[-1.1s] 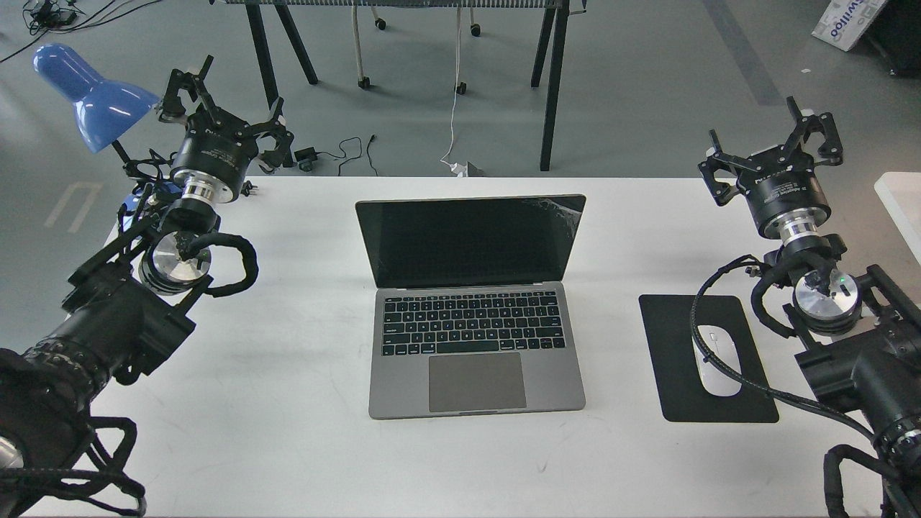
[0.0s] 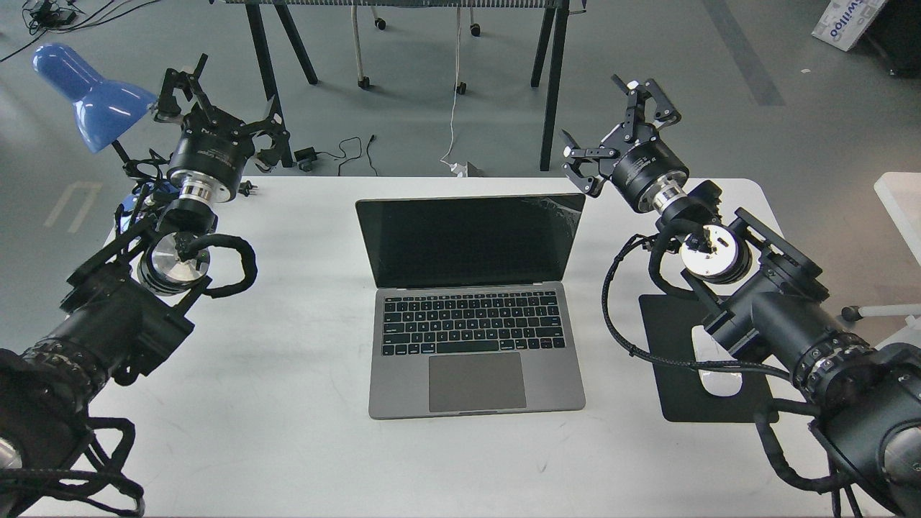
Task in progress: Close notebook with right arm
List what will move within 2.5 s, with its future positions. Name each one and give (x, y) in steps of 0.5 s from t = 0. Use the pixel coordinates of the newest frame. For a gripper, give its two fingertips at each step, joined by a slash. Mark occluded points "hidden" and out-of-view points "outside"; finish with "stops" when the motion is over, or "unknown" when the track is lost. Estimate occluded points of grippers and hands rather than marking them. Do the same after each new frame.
grey laptop: (473, 307) (475, 345) stops
robot's right gripper: (614, 81)/(566, 131) (592, 162)/(556, 218) (540, 270)/(530, 327) (545, 305)/(546, 359) (553, 234)/(540, 290) (763, 45)/(692, 96)

